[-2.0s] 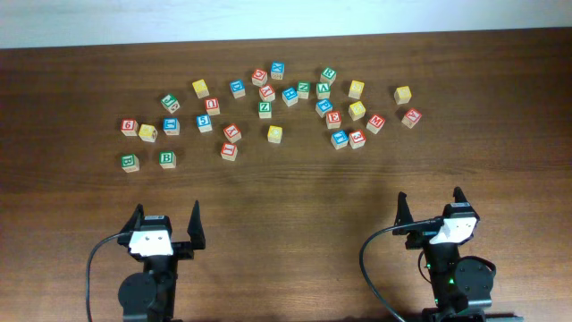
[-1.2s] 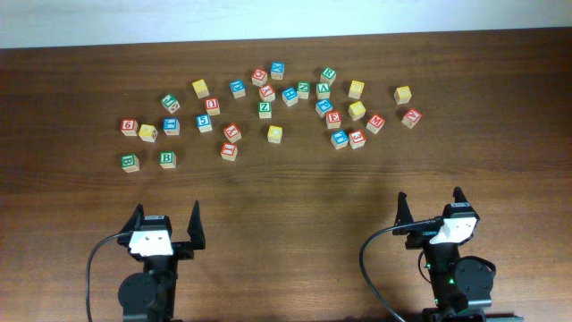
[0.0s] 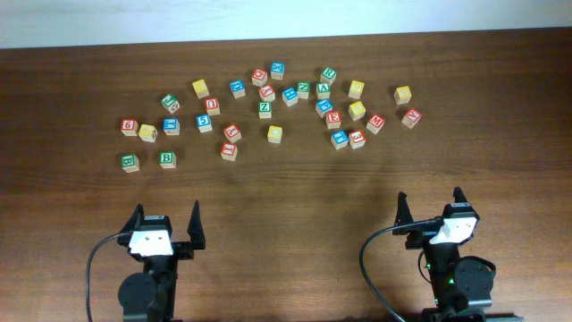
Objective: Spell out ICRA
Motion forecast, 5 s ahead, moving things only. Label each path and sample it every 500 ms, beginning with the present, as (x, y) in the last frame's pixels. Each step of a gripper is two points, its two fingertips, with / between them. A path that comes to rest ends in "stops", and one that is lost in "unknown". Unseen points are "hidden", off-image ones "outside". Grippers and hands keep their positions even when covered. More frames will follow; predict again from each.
robot's left gripper: (142, 206)/(191, 203) (142, 206)/(191, 203) (142, 206)/(191, 203) (142, 206)/(191, 203) (142, 206)/(191, 203) (142, 206)/(191, 203) (142, 206)/(191, 203) (142, 206)/(191, 203) (147, 206)/(195, 205) (122, 198)/(182, 204) (113, 111)/(174, 114)

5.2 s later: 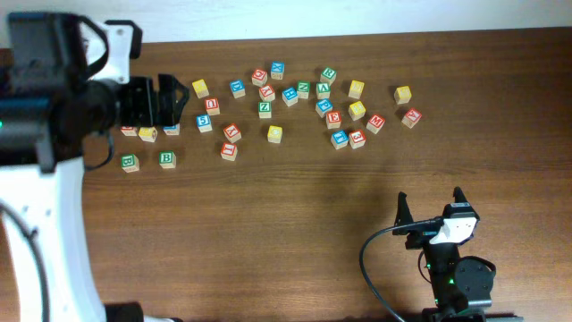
robot's left gripper: (127, 92)/(182, 93) (169, 89)/(169, 89) (177, 100)/(177, 100) (197, 124)/(229, 126) (206, 138)/(234, 141) (210, 143)/(237, 145) (219, 153)/(240, 155) (223, 152)/(242, 154) (225, 153)/(239, 154) (224, 154)/(235, 155) (209, 142)/(228, 142)

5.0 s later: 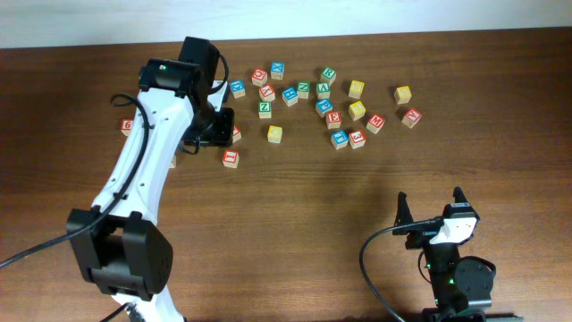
robot's left gripper: (209, 142)/(228, 142) (224, 150)/(229, 150) (229, 151)/(230, 151) (223, 161)/(239, 161) (227, 155)/(238, 155) (225, 148)/(232, 148) (204, 167)/(213, 166) (217, 202)/(226, 199) (226, 194)/(234, 192) (228, 199)/(235, 196) (223, 204)/(245, 197)

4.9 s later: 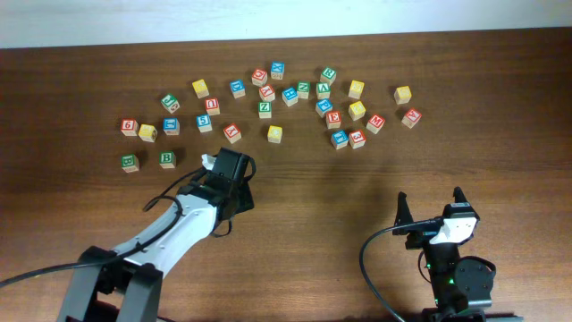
robot's left gripper: (228, 200)/(239, 197) (219, 190)/(252, 191) (224, 183)/(248, 193) (230, 192)/(244, 202) (233, 197)/(241, 203) (228, 194)/(247, 205) (229, 197)/(244, 206) (228, 205)/(247, 210) (228, 201)/(238, 205) (219, 201)/(248, 204) (223, 206)/(242, 208)

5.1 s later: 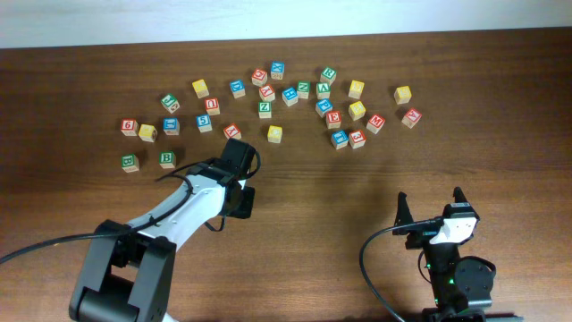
robot's left gripper: (225, 204)/(241, 207) (228, 201)/(240, 202) (228, 204)/(238, 204) (225, 203)/(235, 203) (225, 202)/(235, 202) (223, 202)/(237, 202) (210, 203)/(250, 201) (200, 172)/(242, 168) (150, 141)/(191, 122) (143, 141)/(182, 120) (163, 137)/(163, 137)

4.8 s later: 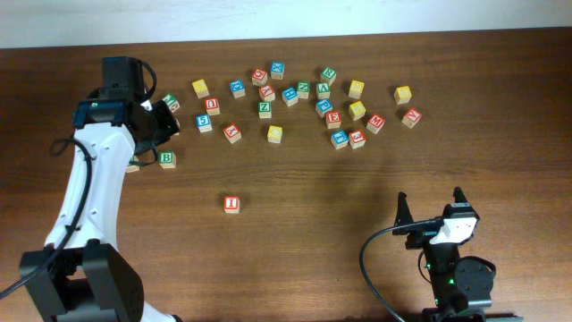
robot's left gripper: (163, 133)/(163, 133) (176, 137)/(177, 136) (211, 138)/(217, 136) (241, 145)/(250, 144) (242, 147)/(256, 145) (231, 146)/(234, 146) (206, 146)/(206, 146) (146, 163)/(164, 151) (131, 172)/(168, 144) stops

